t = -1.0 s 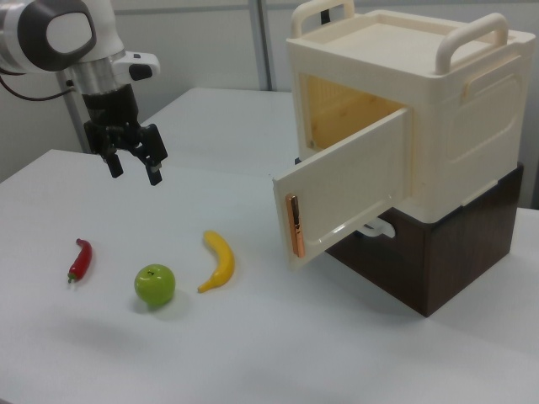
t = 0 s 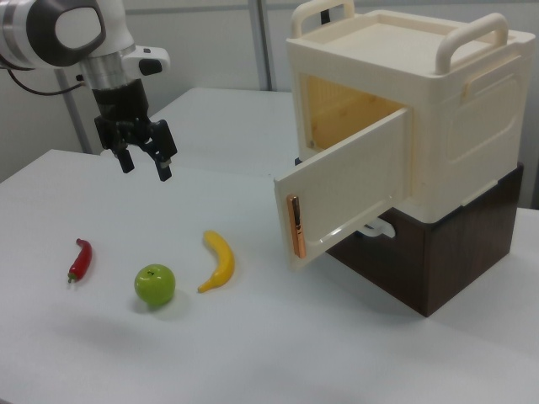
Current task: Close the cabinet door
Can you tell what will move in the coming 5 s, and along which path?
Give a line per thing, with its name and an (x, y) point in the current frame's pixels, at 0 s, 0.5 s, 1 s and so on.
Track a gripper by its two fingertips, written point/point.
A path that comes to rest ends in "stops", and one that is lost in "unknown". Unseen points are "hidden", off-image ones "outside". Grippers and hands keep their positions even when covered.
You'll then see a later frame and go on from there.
cream cabinet door with copper handle: (345, 187) (345, 187) (345, 187) (345, 187) (345, 187) (345, 187) (343, 186) (338, 177) (332, 158) (339, 144) (355, 136)
black robot gripper: (128, 169)/(166, 177) (153, 158)/(177, 163) (177, 147)/(188, 149) (217, 145)/(222, 145) (265, 149)/(271, 149) (313, 153)/(319, 152) (324, 160)/(329, 159) (312, 159)/(317, 158) (295, 142)/(299, 141) (302, 126)/(306, 124) (328, 110)/(331, 108)

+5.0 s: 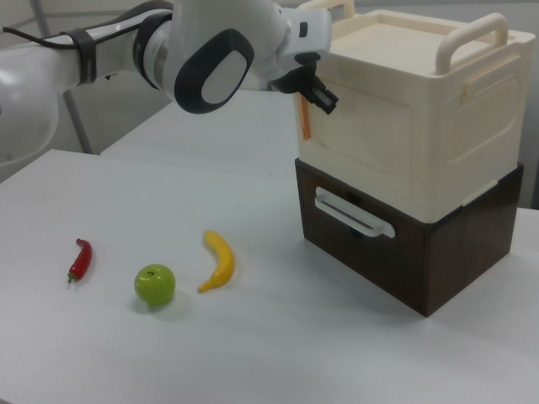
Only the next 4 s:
black robot gripper: (328, 110)/(331, 108) (326, 108)/(330, 105) (325, 105)/(329, 103) (309, 110)/(312, 108) (245, 139)/(249, 138) (184, 167)/(188, 166) (164, 170)/(181, 171) (144, 172)/(174, 176) (126, 175)/(168, 181)

